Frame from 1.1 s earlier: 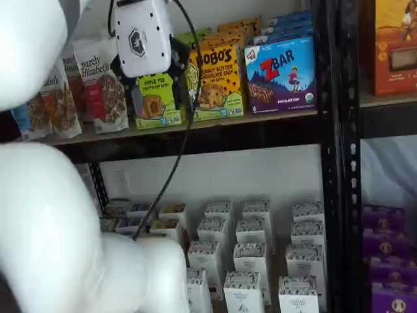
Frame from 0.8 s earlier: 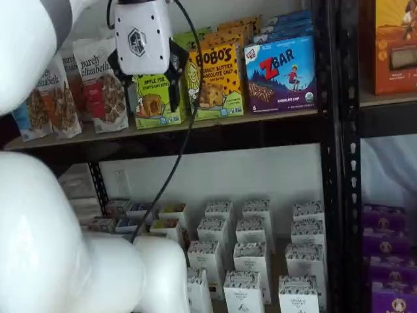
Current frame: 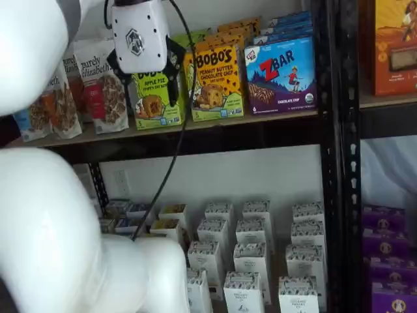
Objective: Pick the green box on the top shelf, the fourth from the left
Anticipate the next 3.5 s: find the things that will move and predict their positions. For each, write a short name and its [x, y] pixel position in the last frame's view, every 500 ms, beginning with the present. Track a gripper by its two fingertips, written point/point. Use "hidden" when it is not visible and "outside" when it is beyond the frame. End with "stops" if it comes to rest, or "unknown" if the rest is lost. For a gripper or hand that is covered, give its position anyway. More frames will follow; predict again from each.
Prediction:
white gripper with black fingers: [128, 111]/[173, 106] [128, 98]/[171, 93] [126, 92]/[166, 87] [124, 87]/[163, 82] [124, 82]/[161, 77] [123, 76]/[160, 71] [123, 70]/[158, 65] [126, 63]/[162, 58]

